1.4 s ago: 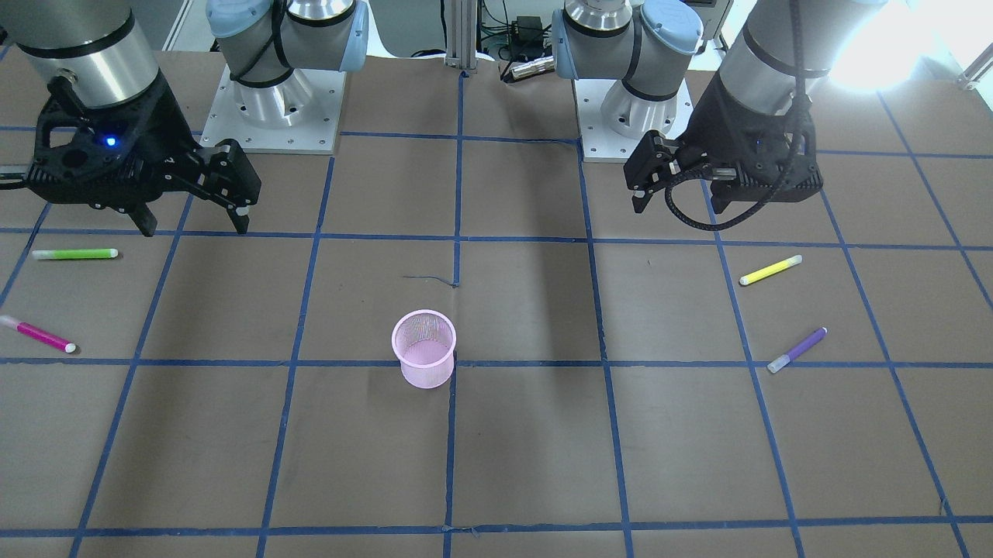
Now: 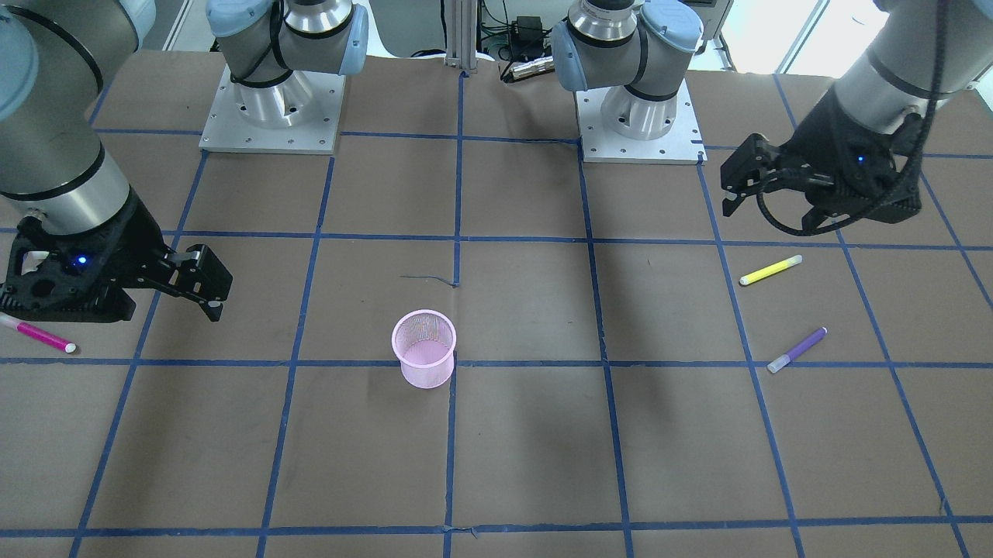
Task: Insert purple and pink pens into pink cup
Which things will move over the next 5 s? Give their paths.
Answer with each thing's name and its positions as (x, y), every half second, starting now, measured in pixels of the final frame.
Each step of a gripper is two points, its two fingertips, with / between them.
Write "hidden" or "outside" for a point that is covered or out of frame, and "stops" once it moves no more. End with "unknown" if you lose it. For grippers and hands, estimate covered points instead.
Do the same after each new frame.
pink pen: (37, 333) hidden hidden hidden hidden (37, 333) (37, 333) (36, 335) (44, 341) (114, 349) (183, 356)
robot's left gripper: (798, 228)/(725, 213) (875, 242)/(810, 215) (908, 271)/(854, 232) (902, 309)/(861, 260) (875, 329)/(844, 281) (852, 353)/(825, 307) (838, 364)/(814, 321) (826, 355)/(815, 335) (826, 347)/(823, 342) (841, 344)/(838, 340) (846, 322)/(843, 318)
robot's right gripper: (216, 311)/(137, 310) (188, 346)/(104, 346) (132, 370)/(52, 375) (76, 328)/(7, 354) (84, 312)/(30, 346) (83, 317)/(36, 351) (78, 328)/(41, 355) (69, 338)/(49, 353) (53, 344)/(38, 354) (39, 371)/(21, 381) (126, 398)/(105, 407)

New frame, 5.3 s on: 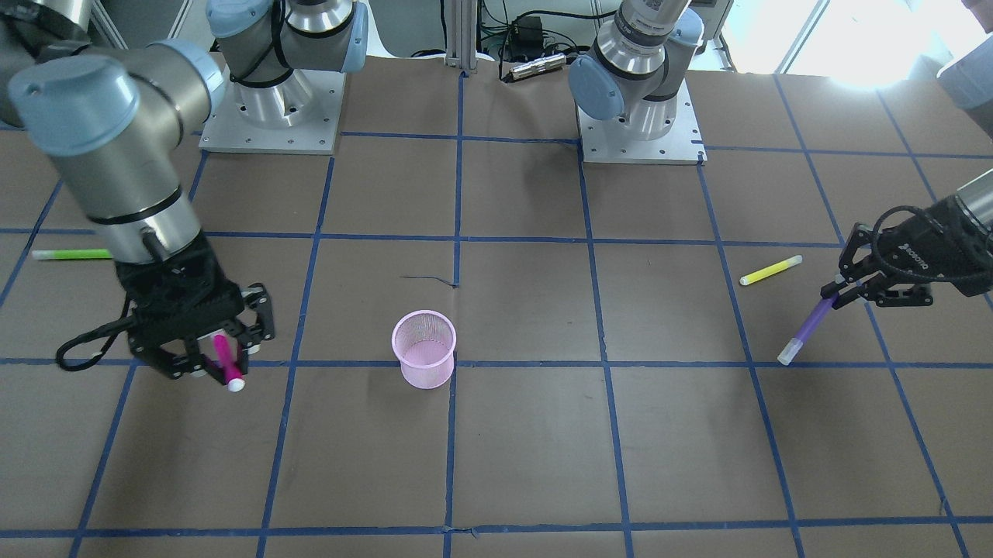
pink pen: (227, 361) (345, 329) (423, 308) (419, 315) (421, 330) (423, 346) stops
purple pen: (807, 329) (768, 318) (726, 303) (683, 285) (661, 282) (640, 279) (604, 278) (549, 280) (494, 281) (450, 288) (428, 306)
robot's left gripper: (827, 302)/(823, 298) (787, 281)/(782, 278) (728, 256)/(723, 255) (676, 236)/(672, 236) (633, 229)/(630, 231) (625, 230)/(622, 231) (623, 230)/(620, 232) (572, 222)/(569, 224) (480, 225)/(478, 228) (445, 267)/(443, 271) (425, 278)/(422, 282)
robot's right gripper: (243, 372)/(223, 381) (406, 324)/(386, 332) (439, 315)/(420, 322) (431, 325)/(413, 332) (435, 347)/(418, 353) (435, 351)/(418, 357) (440, 350)/(402, 363) (430, 376)/(359, 397) (342, 434)/(263, 446) (277, 400)/(197, 404) (260, 337)/(178, 339)

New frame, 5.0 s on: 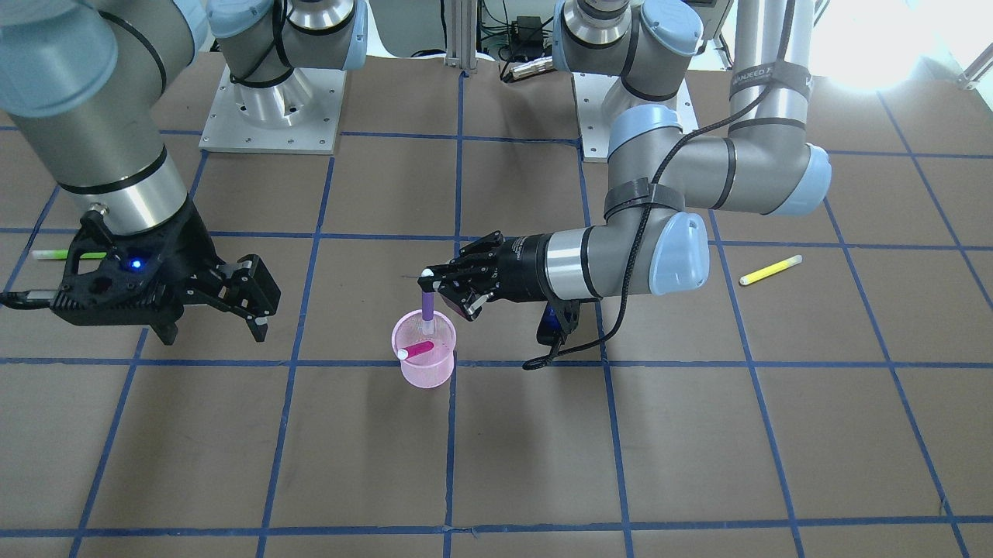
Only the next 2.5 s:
purple pen: (427, 307) (427, 344) (429, 350) stops
robot's left gripper: (425, 278)/(422, 283) (437, 266)/(416, 302) (470, 263)/(442, 307) (556, 268)/(509, 291) (671, 246)/(603, 248) (700, 228)/(628, 227)
robot's right gripper: (259, 333)/(177, 336) (258, 294)/(176, 296) (260, 288)/(178, 290) (261, 250)/(178, 252) (260, 193)/(177, 193) (253, 195)/(167, 194)

